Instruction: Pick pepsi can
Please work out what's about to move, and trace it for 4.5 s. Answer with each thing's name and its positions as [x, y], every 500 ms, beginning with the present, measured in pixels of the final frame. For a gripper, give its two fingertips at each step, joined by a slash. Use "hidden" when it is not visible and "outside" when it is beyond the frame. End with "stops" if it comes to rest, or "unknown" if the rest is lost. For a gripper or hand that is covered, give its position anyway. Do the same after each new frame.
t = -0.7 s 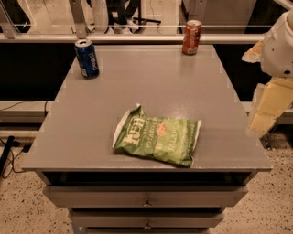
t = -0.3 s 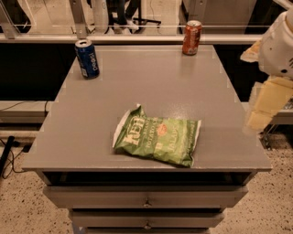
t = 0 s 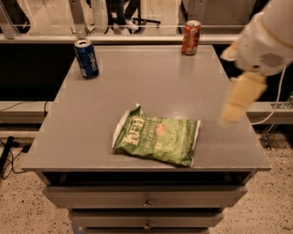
robot gripper: [225, 123]/[222, 57] [172, 103]/[183, 49] [139, 88]/[156, 43] [115, 77]/[135, 37] [92, 65]/[114, 31] [76, 63]/[99, 34] [71, 64]/[92, 37] [70, 65]/[89, 40] [70, 62]/[84, 44] [69, 59]/[79, 47]

